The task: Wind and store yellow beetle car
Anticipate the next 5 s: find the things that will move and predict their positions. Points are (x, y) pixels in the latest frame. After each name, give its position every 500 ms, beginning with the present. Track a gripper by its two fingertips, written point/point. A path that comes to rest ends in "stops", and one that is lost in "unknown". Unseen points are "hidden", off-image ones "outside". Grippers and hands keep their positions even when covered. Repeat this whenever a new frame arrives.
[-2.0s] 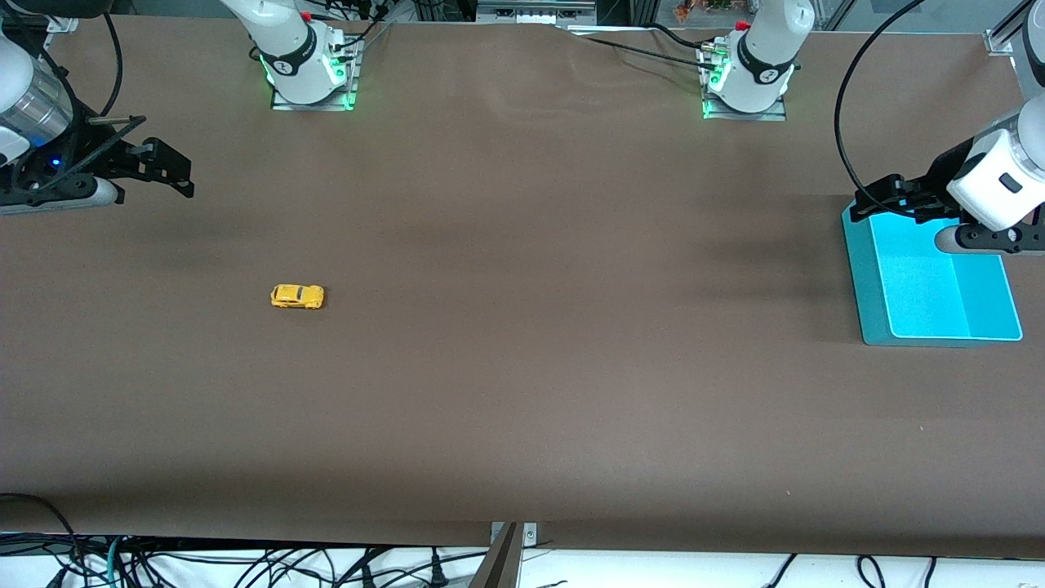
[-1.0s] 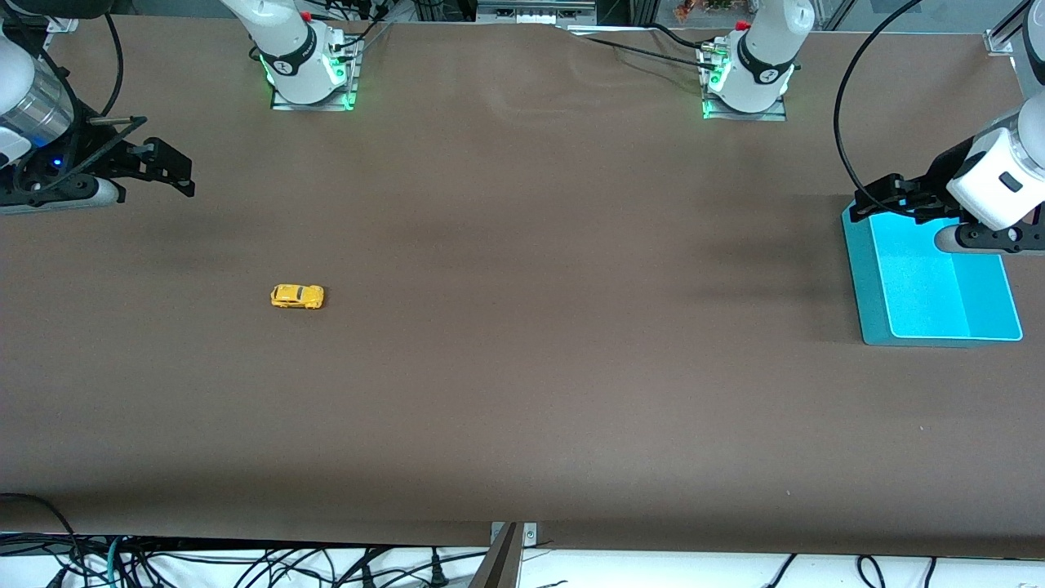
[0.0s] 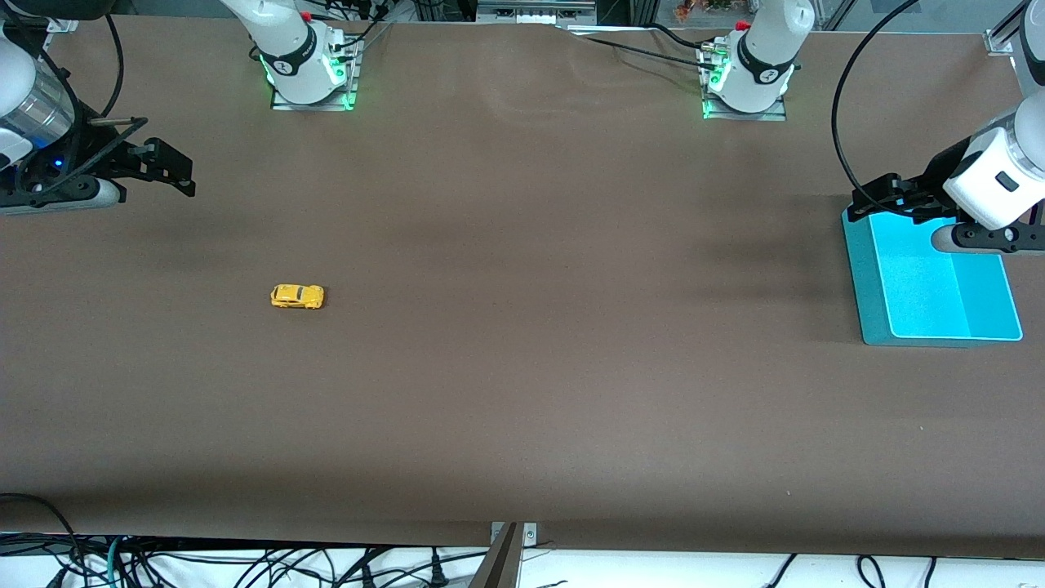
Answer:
robot's left gripper: (852, 214)/(912, 217) (852, 214)/(911, 217) (851, 214)/(911, 217) (851, 214)/(910, 217) (851, 214)/(910, 217) (850, 214)/(909, 217) (849, 214)/(908, 217) (847, 213)/(907, 218) (845, 203)/(902, 226) (826, 187)/(876, 224) (819, 181)/(864, 224)
robot's right gripper: (127, 197)/(189, 191) (127, 195)/(190, 189) (125, 195)/(188, 189) (121, 195)/(184, 190) (141, 211)/(202, 194) (204, 246)/(254, 224) (251, 268)/(286, 234) (277, 284)/(294, 244) (287, 302)/(298, 263) (292, 305)/(301, 270) (295, 300)/(299, 284)

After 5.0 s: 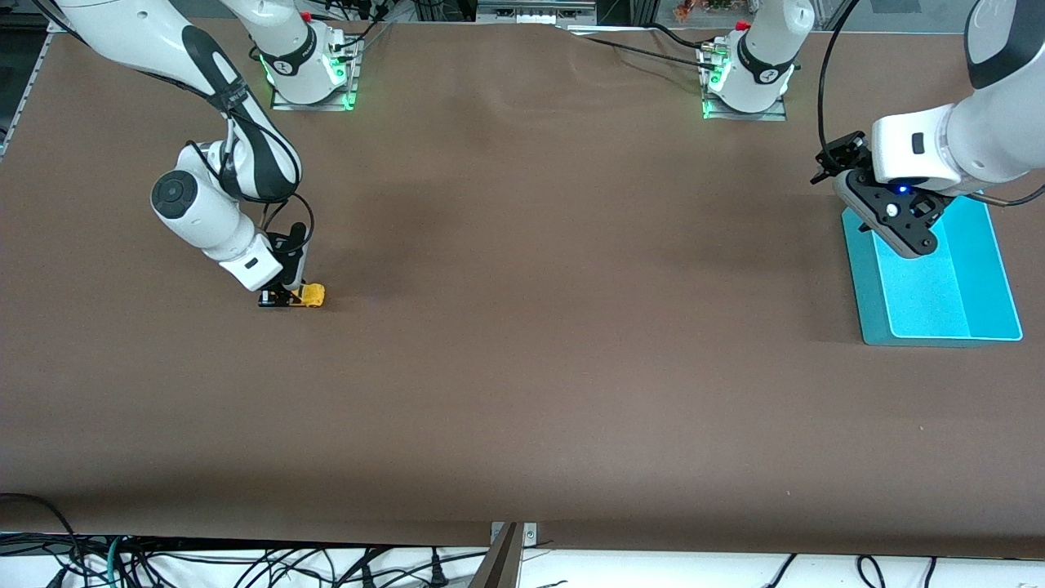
yellow beetle toy car: (297, 296) (298, 296) (285, 297) (264, 299) (244, 301) (224, 303) (225, 305) (268, 310) (343, 301) (396, 294) (449, 287)
robot's left gripper: (818, 180)/(862, 224) (799, 190)/(839, 233) (794, 188)/(832, 230) (797, 186)/(831, 230) (797, 191)/(829, 234) (800, 207)/(827, 255) (806, 223)/(828, 274) (812, 226)/(830, 277) (805, 230)/(820, 279) stops
robot's right gripper: (295, 301)/(299, 284) (298, 302)/(300, 286) (293, 302)/(296, 287) (270, 305)/(272, 289) (224, 308)/(227, 292) (211, 309)/(216, 293) (225, 317)/(229, 293) (238, 335)/(241, 302) (211, 328)/(215, 289) (179, 323)/(194, 273) (158, 290)/(191, 239)

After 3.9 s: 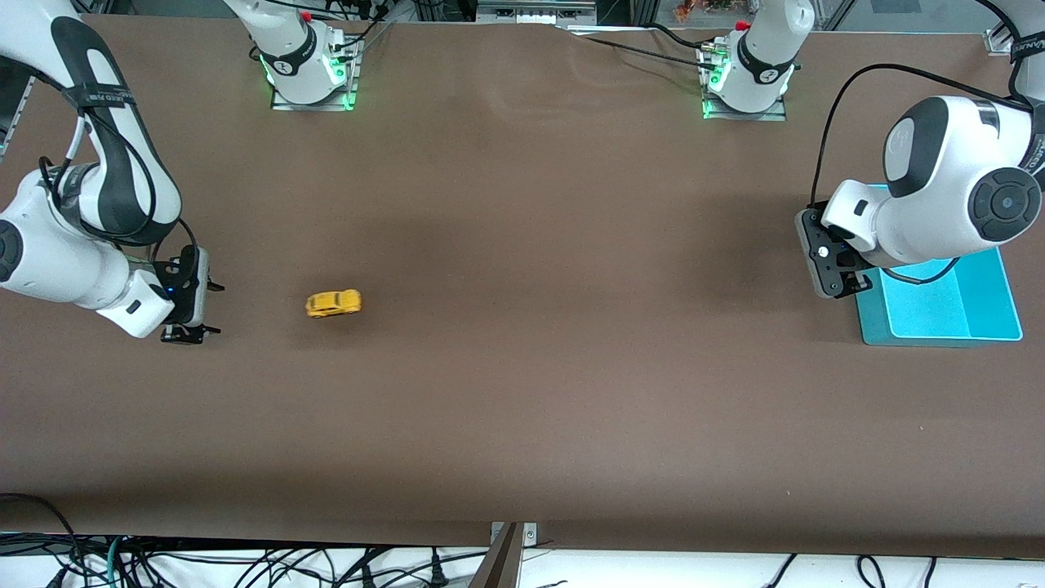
yellow beetle toy car: (333, 302) (386, 295) (439, 288) (492, 281) (545, 275) (572, 271) stops
robot's left gripper: (805, 230)/(820, 280) (805, 230)/(820, 279) (805, 230)/(820, 279) (804, 230)/(819, 279) (698, 221)/(703, 268) (702, 224)/(707, 271) (701, 224)/(707, 271) (688, 220)/(694, 266) (641, 214)/(649, 258) (585, 210)/(596, 251) (554, 217)/(567, 256)
robot's right gripper: (215, 329)/(219, 290) (183, 325)/(196, 275) (163, 301)/(191, 250) (139, 252)/(195, 213) (138, 215)/(200, 203) (136, 209)/(196, 205) (128, 209)/(188, 206) (129, 210)/(189, 207) (131, 211)/(190, 208) (129, 213)/(187, 211) (123, 213)/(181, 212)

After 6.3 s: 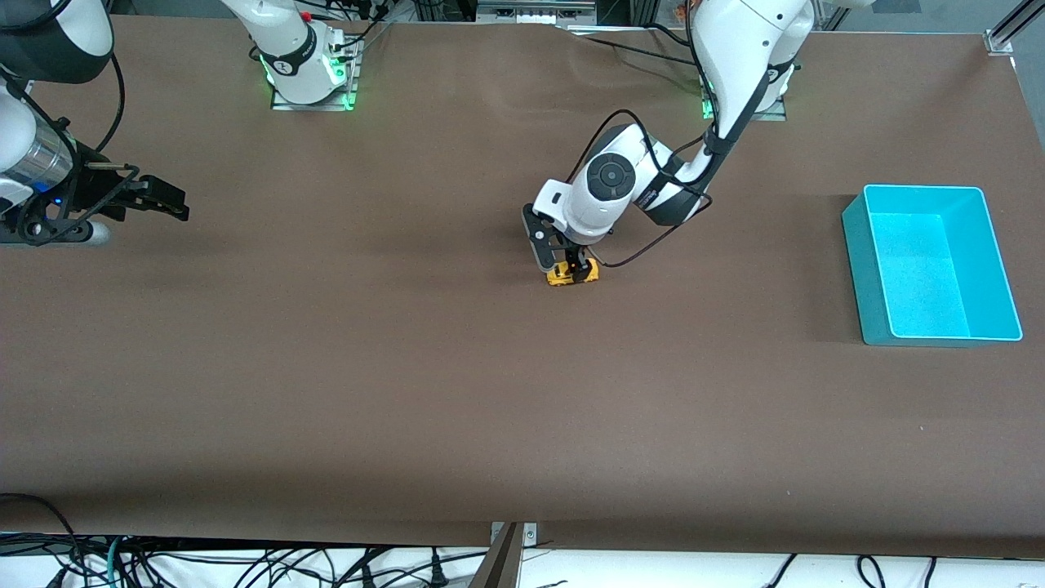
yellow beetle toy car: (572, 271) (571, 271) (570, 270) (583, 272) (617, 273) (710, 274) (811, 272) (887, 258) (933, 251) (926, 262) (913, 272)
robot's left gripper: (555, 233)/(569, 271) (562, 238)/(574, 277) (562, 246)/(572, 278) (569, 261)/(576, 280) (601, 261)/(610, 280) (708, 264)/(714, 286) (818, 262)/(821, 287) (908, 246)/(910, 270) (939, 240)/(943, 262) (932, 254)/(936, 275) (914, 264)/(918, 284)

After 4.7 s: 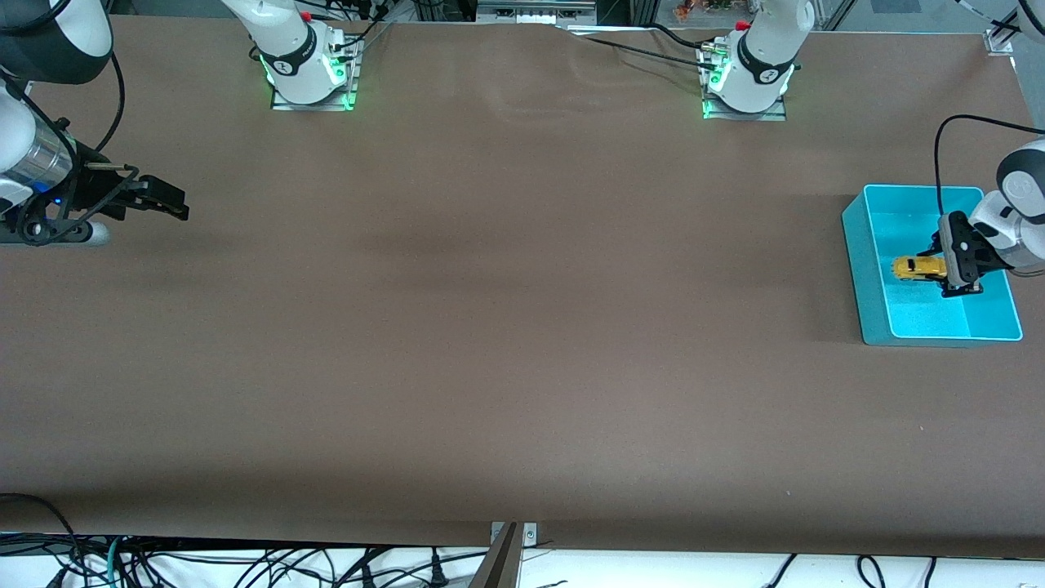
robot's left gripper: (924, 259)/(928, 279) (908, 265)/(912, 285) (901, 267)/(906, 288) (909, 252)/(917, 293) (918, 244)/(927, 286) (897, 244)/(910, 288) (850, 239)/(868, 285) (806, 231)/(834, 277) (797, 235)/(840, 273) (800, 230)/(852, 259) (804, 223)/(859, 236)
robot's right gripper: (126, 214)/(183, 214) (126, 214)/(183, 214) (128, 214)/(185, 214) (120, 217)/(178, 214) (105, 220)/(167, 213) (85, 206)/(151, 198) (91, 206)/(157, 196) (98, 212)/(162, 201) stops

